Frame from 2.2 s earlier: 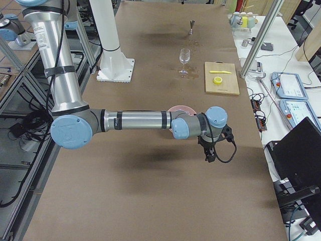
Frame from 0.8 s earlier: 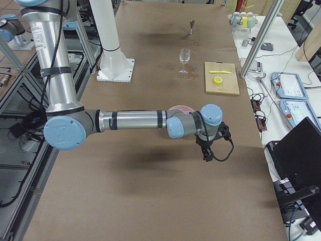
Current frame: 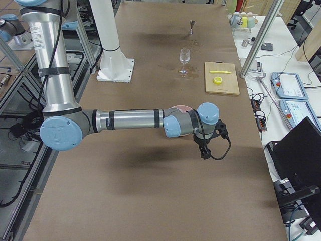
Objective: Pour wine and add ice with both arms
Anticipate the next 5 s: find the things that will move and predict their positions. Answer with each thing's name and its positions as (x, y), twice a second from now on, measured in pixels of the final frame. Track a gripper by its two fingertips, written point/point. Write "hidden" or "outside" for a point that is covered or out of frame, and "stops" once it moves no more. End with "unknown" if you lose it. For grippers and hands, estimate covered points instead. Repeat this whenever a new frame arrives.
robot's left gripper: (186, 1)/(183, 5) (185, 1)/(182, 5) (187, 0)/(184, 4) (187, 1)/(183, 5) (188, 2)/(185, 5) (191, 8)/(187, 11) (192, 10)/(188, 13) (191, 15)/(188, 19) (190, 18)/(188, 22) (190, 20)/(188, 25) (190, 22)/(188, 27)

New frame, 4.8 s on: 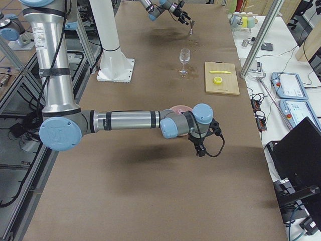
robot's left gripper: (190, 21)/(188, 26) (191, 25)/(189, 29) (191, 27)/(190, 31) (192, 28)/(191, 32) (193, 28)/(192, 32) (193, 28)/(192, 32) (194, 29)/(193, 32) (194, 29)/(194, 30) (199, 29)/(199, 30) (202, 26)/(201, 27) (196, 35)/(195, 36)

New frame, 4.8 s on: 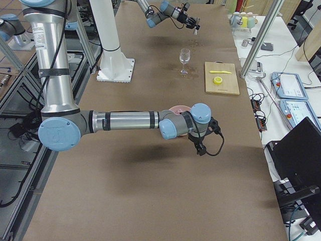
steel jigger: (197, 26) (191, 35) (189, 38) (187, 38) (186, 39) (186, 40) (186, 41) (186, 41) (186, 41) (187, 39) (188, 34)
robot's left gripper: (199, 28)/(199, 30) (193, 38)/(192, 40) (193, 39)/(192, 42) (193, 39)/(191, 42) (191, 41)/(190, 44) (191, 42)/(189, 45) (191, 42)/(189, 44) (191, 41)/(189, 44) (191, 41)/(189, 43) (192, 40)/(190, 42) (195, 33)/(193, 36)

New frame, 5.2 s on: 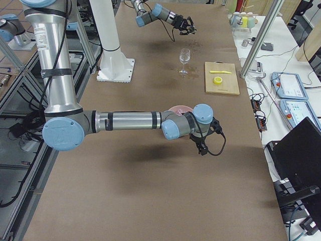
steel jigger: (189, 32) (195, 30) (195, 26) (194, 22) (194, 21) (193, 21) (193, 22) (193, 23) stops
robot's left gripper: (196, 31)/(195, 34) (199, 33)/(198, 35) (199, 30)/(198, 31) (196, 25)/(196, 26) (196, 24)/(195, 25) (196, 24)/(195, 25) (195, 24)/(195, 26) (194, 26)/(194, 27) (194, 25)/(193, 28) (193, 23)/(191, 27) (189, 21)/(186, 25)
robot's right gripper: (192, 139)/(200, 153) (193, 138)/(201, 152) (193, 138)/(201, 151) (193, 136)/(202, 149) (194, 135)/(202, 148) stops

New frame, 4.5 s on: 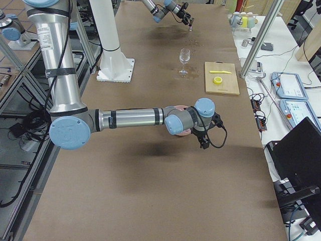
clear ice cube: hidden hidden hidden hidden (181, 126) (181, 126) (181, 126) (182, 124) (183, 120) (184, 110) (186, 85)
robot's left gripper: (193, 23)/(191, 27) (189, 21)/(186, 25) (187, 18)/(184, 21) (186, 11)/(184, 14) (182, 9)/(183, 9) (179, 7)/(178, 9) (178, 5)/(176, 8) stops
robot's right gripper: (193, 134)/(202, 147) (194, 133)/(202, 146) (195, 132)/(204, 145) (195, 126)/(203, 139) (192, 116)/(197, 129) (182, 112)/(186, 124) (177, 114)/(180, 125) (177, 117)/(180, 127) (178, 119)/(180, 123) (184, 107)/(185, 110) (189, 73)/(189, 76)

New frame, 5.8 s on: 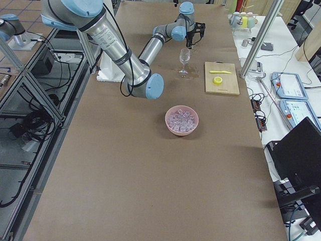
clear ice cube: (189, 48) (188, 50) (186, 51) (185, 53) (185, 56) (185, 58) stops
robot's left gripper: (177, 6)/(175, 9) (177, 6)/(176, 9) (177, 6)/(176, 9) (177, 6)/(176, 9) (180, 6)/(179, 9) (184, 5)/(182, 9) (183, 4)/(181, 9) (181, 5)/(179, 9) (183, 6)/(181, 10) (183, 6)/(180, 10) (184, 3)/(182, 6)
robot's right gripper: (190, 47)/(190, 50) (189, 48)/(188, 51) (188, 47)/(187, 52) (186, 45)/(184, 55) (187, 67)/(187, 78) (188, 104)/(193, 117) (187, 137)/(194, 151) (186, 143)/(194, 159) (185, 144)/(192, 160) (186, 142)/(194, 157) (188, 138)/(196, 153)

